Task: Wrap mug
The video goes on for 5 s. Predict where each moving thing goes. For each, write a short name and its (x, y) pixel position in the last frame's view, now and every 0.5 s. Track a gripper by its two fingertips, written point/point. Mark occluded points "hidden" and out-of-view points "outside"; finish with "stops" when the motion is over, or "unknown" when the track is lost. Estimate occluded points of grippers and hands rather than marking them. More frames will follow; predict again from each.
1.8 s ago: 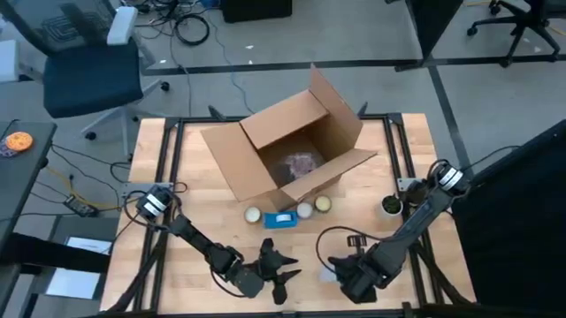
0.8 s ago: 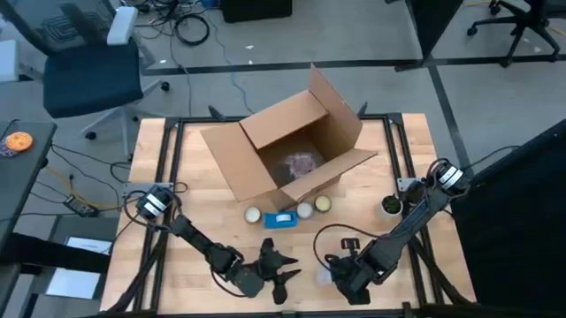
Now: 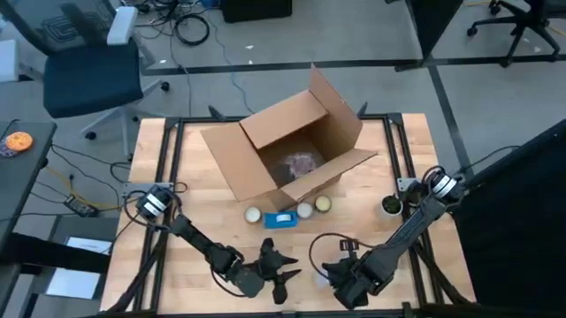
bubble-wrapped mug: (343, 274) (345, 275) (345, 275) (346, 275) (345, 275) (345, 276) (347, 275) (352, 271) (352, 269) (354, 271) (356, 273)
left gripper: (299, 261)/(302, 269) (299, 261)/(302, 269) (299, 260)/(302, 269) (299, 262)/(301, 272) (293, 278)/(294, 288) (298, 265)/(300, 275) (300, 244)/(304, 253) (300, 235)/(304, 243) stops
right gripper: (322, 264)/(330, 280) (328, 264)/(336, 281) (328, 264)/(336, 281) (327, 257)/(335, 277) (336, 260)/(341, 281) (339, 260)/(342, 282) (332, 252)/(337, 275) (328, 244)/(336, 267) (331, 248)/(337, 268) (335, 250)/(340, 269) (335, 248)/(341, 267)

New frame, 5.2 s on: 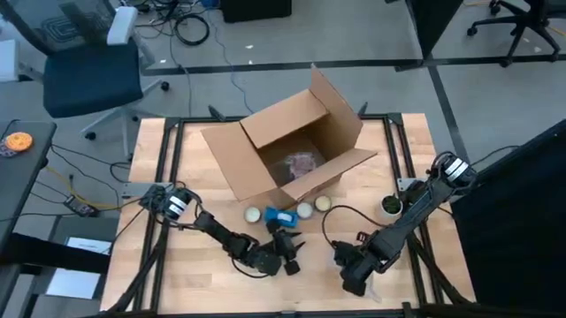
bubble-wrapped mug: (356, 274) (356, 274) (356, 263) (356, 261) (348, 261) (334, 262) (321, 264) (301, 219) (277, 145) (291, 123) (298, 135)
right gripper: (333, 245)/(341, 264) (334, 246)/(341, 265) (336, 243)/(341, 260) (344, 253)/(345, 267) (341, 258)/(341, 273) (332, 259)/(331, 279) (322, 261)/(321, 285) (300, 218)/(297, 239) (269, 144)/(263, 159) (282, 126)/(277, 139) (289, 138)/(284, 150)

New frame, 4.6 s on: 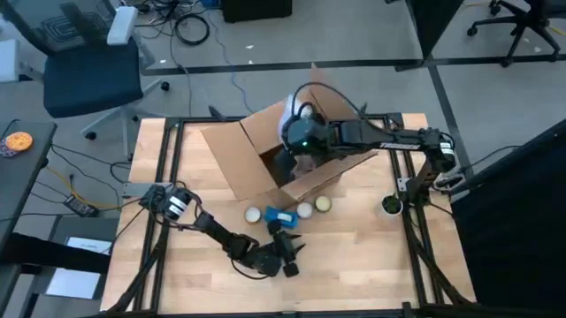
bubble-wrapped mug: (295, 121) (299, 138) (302, 156) (305, 163) (307, 168) (310, 172) (311, 171) (307, 172) (299, 177) (294, 182) (292, 192)
cardboard box: (291, 146) (292, 148) (293, 150) (295, 153) (297, 155) (299, 157) (300, 158) (299, 158) (297, 156) (295, 161) (296, 172)
blue tape dispenser: (280, 217) (280, 219) (280, 220) (280, 223) (281, 226) (282, 228) (282, 228) (282, 228) (283, 228) (282, 230) (280, 234)
white candle: (304, 210) (305, 212) (306, 214) (308, 217) (311, 219) (313, 221) (313, 221) (313, 221) (313, 221) (313, 221) hidden
left gripper: (302, 235)/(306, 244) (303, 234)/(306, 242) (303, 233)/(307, 241) (305, 232)/(309, 240) (307, 231)/(311, 240) (309, 230)/(312, 239) (308, 229)/(312, 238) (307, 228)/(312, 236) (307, 227)/(311, 235) (292, 226)/(298, 233) (263, 227)/(273, 235)
right gripper: (287, 125)/(282, 138) (289, 141)/(285, 153) (291, 157)/(288, 169) (295, 159)/(294, 172) (300, 157)/(302, 172) (305, 154)/(310, 169) (308, 151)/(313, 166) (304, 151)/(305, 166) (296, 148)/(294, 161) (311, 156)/(306, 169) (297, 174)/(294, 190)

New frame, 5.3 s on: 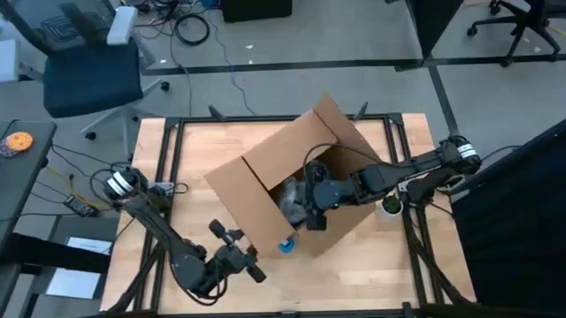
bubble-wrapped mug: (295, 201) hidden hidden hidden hidden hidden hidden hidden hidden hidden (295, 183)
cardboard box: (298, 178) (298, 174) (299, 169) stops
left gripper: (251, 227)/(263, 238) (255, 225)/(265, 235) (259, 222)/(267, 232) (258, 226)/(266, 235) (244, 192)/(253, 200) (234, 158)/(243, 167) (233, 144)/(241, 151) (232, 129)/(239, 136) (234, 129)/(242, 135) (238, 132)/(245, 139) (241, 135)/(248, 142)
right gripper: (299, 186)/(295, 202) (296, 186)/(293, 201) (293, 186)/(291, 200) (300, 190)/(298, 204) (318, 201)/(315, 215) (323, 205)/(321, 218) (317, 200)/(314, 213) (312, 194)/(307, 208) (309, 184)/(304, 198) (307, 173)/(302, 187) (306, 162)/(301, 175)

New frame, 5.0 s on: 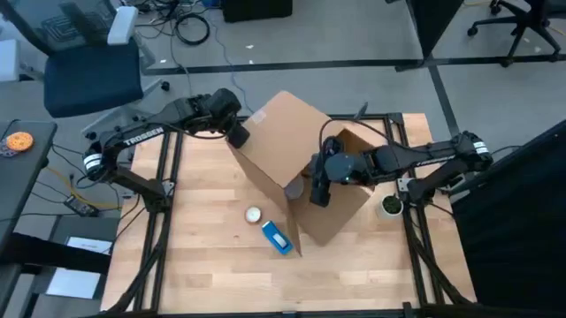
bubble-wrapped mug: (295, 183) (307, 178) (317, 173) stops
cardboard box: (301, 167) (317, 163) (310, 152) stops
left gripper: (241, 135)/(248, 142) (251, 141)/(255, 152) (257, 148)/(256, 159) (238, 152)/(237, 162) (224, 157)/(223, 165) (227, 161)/(229, 169) (229, 163)/(230, 171) (225, 162)/(227, 169) (227, 168)/(228, 173) (229, 176)/(229, 178) (230, 178)/(230, 180)
right gripper: (306, 162)/(301, 175) (293, 145)/(288, 158) (283, 139)/(280, 152) (320, 143)/(318, 158) (366, 162)/(368, 176) (395, 163)/(398, 174) (371, 181)/(374, 190) (362, 183)/(364, 186) (360, 184)/(361, 185) stops

